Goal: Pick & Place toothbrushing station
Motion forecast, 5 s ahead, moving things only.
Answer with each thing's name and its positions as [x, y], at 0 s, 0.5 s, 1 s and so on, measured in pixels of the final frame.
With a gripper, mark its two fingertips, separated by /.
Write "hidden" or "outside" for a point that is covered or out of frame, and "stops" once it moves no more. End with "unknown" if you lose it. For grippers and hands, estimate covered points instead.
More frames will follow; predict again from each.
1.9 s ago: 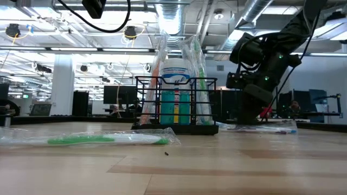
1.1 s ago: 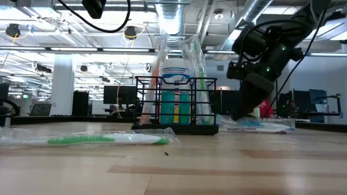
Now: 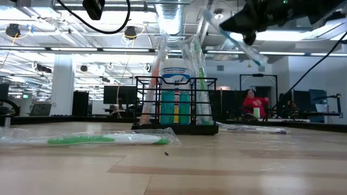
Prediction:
wrapped blue toothbrush: [234, 38] [237, 9] [229, 3] [216, 4] [203, 4] [199, 4] [183, 5] [164, 4] [147, 9] [145, 25] [142, 41]
robot's left gripper: outside outside outside outside outside outside outside outside outside [152, 15]/[153, 14] [147, 39]/[147, 38]
robot's right gripper: [219, 27]/[219, 27] outside outside outside outside outside outside outside outside outside outside

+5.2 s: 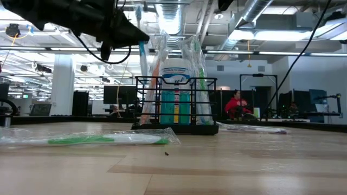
wrapped blue toothbrush: [142, 48] [147, 71] [148, 79] [147, 80] [145, 82] stops
robot's left gripper: [148, 41]/[148, 40] [154, 65]/[154, 64] [154, 72]/[155, 71] [153, 75]/[154, 74] [151, 75]/[155, 70] [141, 55]/[144, 48] [105, 48]/[103, 36] [55, 71]/[51, 56] outside outside outside

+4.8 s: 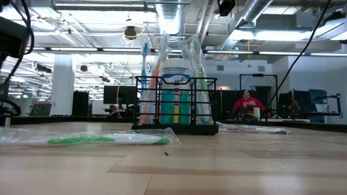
wrapped green toothbrush: hidden hidden hidden hidden hidden hidden hidden hidden hidden [4, 79] [19, 54]
robot's left gripper: outside outside outside outside outside outside outside outside outside [2, 85]/[2, 85] [51, 39]/[51, 39]

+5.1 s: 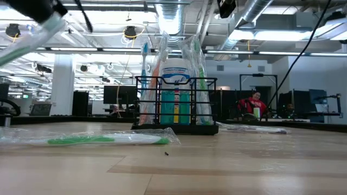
wrapped green toothbrush: [23, 48] [81, 49] [124, 25] [134, 29] [143, 33] [146, 45] [145, 67] [145, 80] stops
robot's left gripper: [59, 26]/[59, 26] [101, 7]/[101, 7] outside outside outside [143, 11]/[143, 11] [140, 28]/[140, 28] [141, 42]/[141, 42] [141, 38]/[142, 38] [134, 36]/[135, 35] [100, 29]/[98, 25]

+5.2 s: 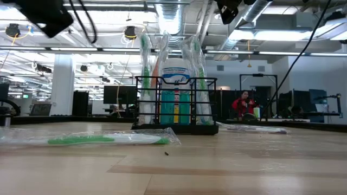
wrapped green toothbrush: [84, 138] [84, 138] [84, 138] [84, 138] [84, 138] [84, 138] [86, 138] [89, 138] [92, 138] stops
wrapped purple toothbrush: hidden hidden hidden hidden hidden hidden hidden hidden [8, 115] [33, 80] [57, 45]
robot's left gripper: [69, 25]/[63, 19] outside outside outside outside outside outside outside outside outside [54, 56]/[53, 55]

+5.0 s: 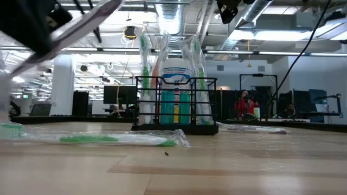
wrapped purple toothbrush: [57, 45] [96, 26] [123, 7] [146, 7] [157, 3] hidden hidden hidden hidden hidden hidden
robot's left gripper: [54, 56]/[53, 55] [112, 12]/[112, 12] outside outside outside outside outside outside outside outside outside

